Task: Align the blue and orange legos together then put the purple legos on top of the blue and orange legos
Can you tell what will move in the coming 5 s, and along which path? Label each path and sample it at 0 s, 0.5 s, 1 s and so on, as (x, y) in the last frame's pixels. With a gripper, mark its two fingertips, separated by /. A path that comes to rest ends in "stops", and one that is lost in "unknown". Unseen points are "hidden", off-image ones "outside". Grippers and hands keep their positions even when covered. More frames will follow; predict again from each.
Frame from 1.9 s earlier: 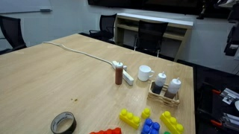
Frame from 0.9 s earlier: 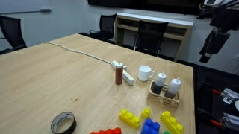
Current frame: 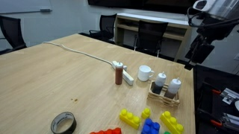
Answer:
gripper: (187, 58)/(187, 68) (173, 66)/(179, 85) (149, 75)/(153, 97) (148, 77)/(152, 99) (130, 90)/(131, 117) (116, 110)/outside (116, 109)/outside (106, 120)/outside (99, 128)/outside (97, 127)/outside (97, 129)/outside

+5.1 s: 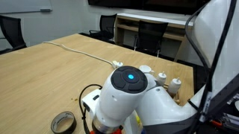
orange lego brick: (106, 132) (105, 125) (104, 123) (103, 125) hidden hidden hidden hidden hidden hidden hidden
gripper: (96, 129)/outside (98, 119)/(96, 127) (102, 116)/(99, 123) (104, 116)/(100, 122) (100, 123)/(95, 130) (94, 131)/outside outside outside outside outside outside

